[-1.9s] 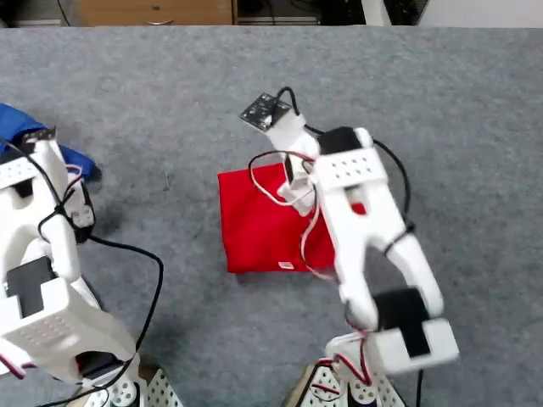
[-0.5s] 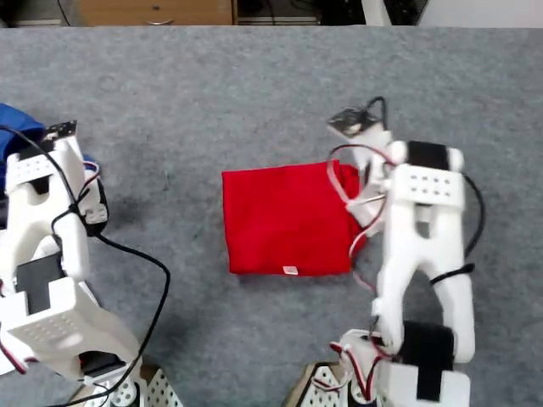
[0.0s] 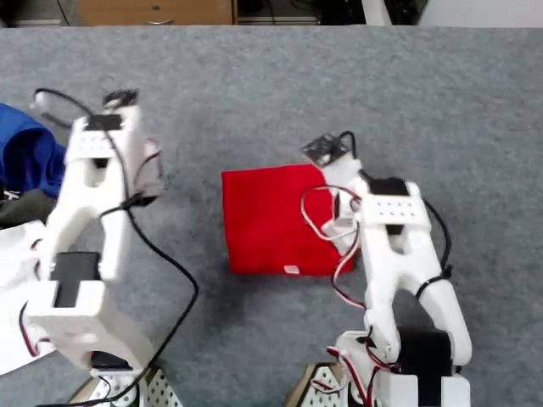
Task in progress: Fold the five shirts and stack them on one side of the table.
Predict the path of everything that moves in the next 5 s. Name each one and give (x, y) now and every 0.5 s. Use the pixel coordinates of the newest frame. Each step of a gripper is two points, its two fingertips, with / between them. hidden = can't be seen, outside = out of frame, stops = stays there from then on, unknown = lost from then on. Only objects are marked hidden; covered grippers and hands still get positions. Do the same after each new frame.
red shirt: (294, 219) (294, 217) (294, 217) (298, 214) (295, 215) (295, 215) (295, 215) (296, 216) (294, 215) (313, 199) (360, 179)
left gripper: (156, 187)/(137, 187) (249, 193)/(238, 192) (248, 188)/(236, 187) (251, 185)/(240, 183) (244, 146)/(232, 144) (177, 159)/(165, 157) (148, 220)/(136, 220) (149, 238)/(137, 238) (149, 249)/(137, 249) stops
right gripper: (353, 243)/(363, 237) (373, 225)/(384, 219) (358, 246)/(368, 240) (367, 248)/(377, 242) (392, 250)/(403, 244) (398, 258)/(411, 256) (362, 236)/(378, 237) (357, 231)/(374, 233) (356, 223)/(369, 226) (377, 206)/(385, 208) (420, 190)/(428, 193)

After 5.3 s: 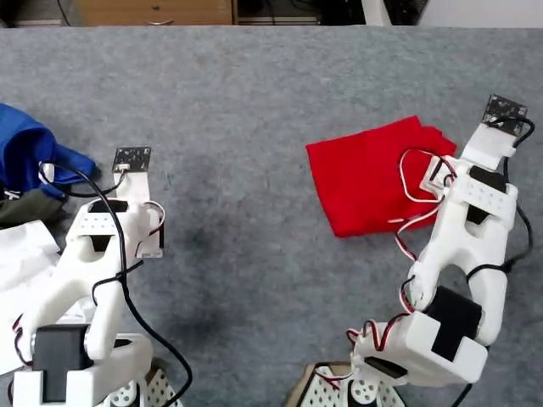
white shirt: (38, 297) (38, 297) (39, 294) (40, 292) (54, 283) (119, 248) (136, 251) stops
left gripper: (149, 250)/(137, 250) (89, 231)/(70, 236) (70, 229)/(55, 234) (51, 228)/(40, 233) (67, 224)/(60, 227) (222, 208)/(214, 204) (153, 151)/(106, 170) (34, 258)/(8, 276) (51, 274)/(20, 288) stops
right gripper: (440, 192)/(447, 195) (438, 199)/(450, 203) (414, 192)/(428, 194) (391, 185)/(407, 186) (374, 179)/(392, 179) (384, 176)/(402, 176) (350, 180)/(370, 175) (217, 195)/(239, 181) (197, 209)/(212, 195) (234, 188)/(243, 182) (204, 196)/(222, 184)

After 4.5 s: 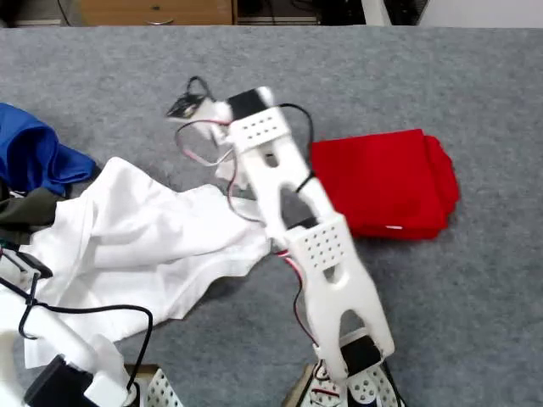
white shirt: (136, 251) (136, 251) (136, 252) (183, 238) (228, 226) (225, 234) (222, 235) (220, 233) (218, 228) (218, 229) (221, 246)
left gripper: (50, 274)/(20, 288) (50, 274)/(20, 288) (50, 274)/(20, 288) (54, 269)/(24, 285) (68, 255)/(36, 272) (132, 210)/(96, 222) (224, 175)/(191, 178) (206, 169)/(189, 170) (167, 155)/(159, 156) (98, 158)/(85, 163) (56, 195)/(30, 209)
right gripper: (234, 188)/(243, 182) (204, 196)/(222, 184) (203, 205)/(214, 197) (283, 176)/(291, 171) (361, 156)/(370, 152) (369, 200)/(378, 195) (356, 211)/(366, 206) (356, 209)/(366, 204) (358, 207)/(368, 202) (356, 224)/(367, 218) (343, 263)/(353, 255)

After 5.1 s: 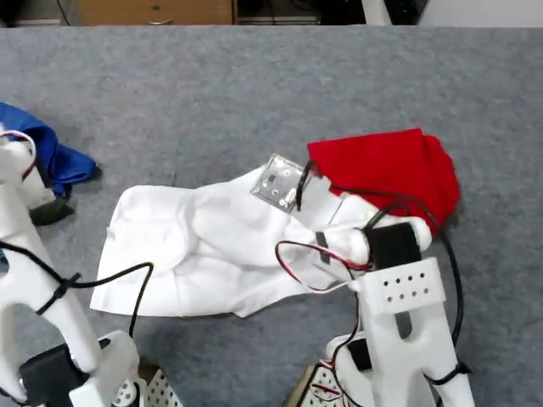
white shirt: (221, 246) (221, 246) (221, 248) (221, 248) (221, 248) (221, 248) (217, 247) (209, 243) (196, 245) (185, 249) (187, 249)
left gripper: (66, 197)/(34, 214) (192, 137)/(146, 163) (264, 156)/(231, 165) (270, 163)/(242, 172) (271, 169)/(250, 176) (264, 173)/(251, 176) (224, 168)/(217, 170) (138, 150)/(131, 153) (84, 186)/(76, 190) (48, 230)/(41, 234) (56, 247)/(49, 251)
right gripper: (339, 268)/(350, 259) (339, 269)/(349, 260) (356, 266)/(367, 258) (356, 266)/(367, 258) (356, 266)/(367, 258) (356, 266)/(367, 258) (357, 265)/(367, 257) (357, 263)/(367, 256) (331, 253)/(347, 242) (298, 241)/(319, 227) (267, 235)/(291, 220)

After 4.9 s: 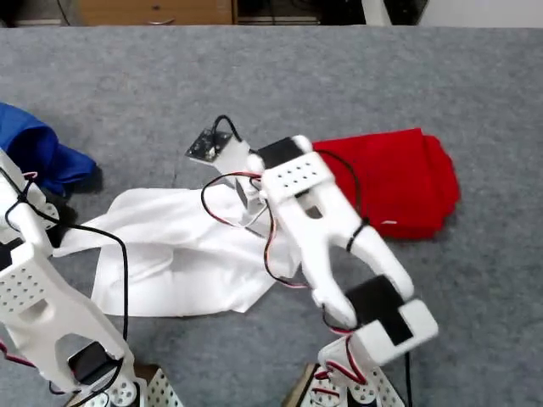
right gripper: (266, 236)/(290, 220) (270, 234)/(293, 219) (274, 232)/(297, 218) (277, 231)/(299, 217) (276, 233)/(298, 219) (275, 234)/(296, 220) (275, 229)/(295, 216) (272, 225)/(293, 212) (268, 247)/(287, 234) (280, 250)/(291, 240) (305, 220)/(314, 215)

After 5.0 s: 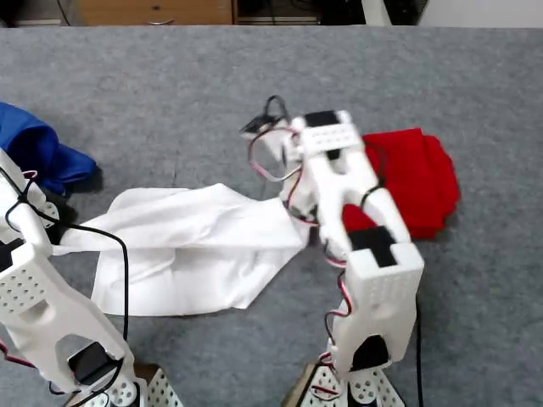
right gripper: (305, 220)/(314, 215) (296, 219)/(306, 212) (287, 218)/(298, 210) (282, 220)/(294, 213) (280, 226)/(292, 218) (278, 228)/(290, 220) (275, 230)/(288, 221) (272, 231)/(286, 222) (269, 222)/(284, 212) (259, 221)/(279, 209) (257, 234)/(279, 220)

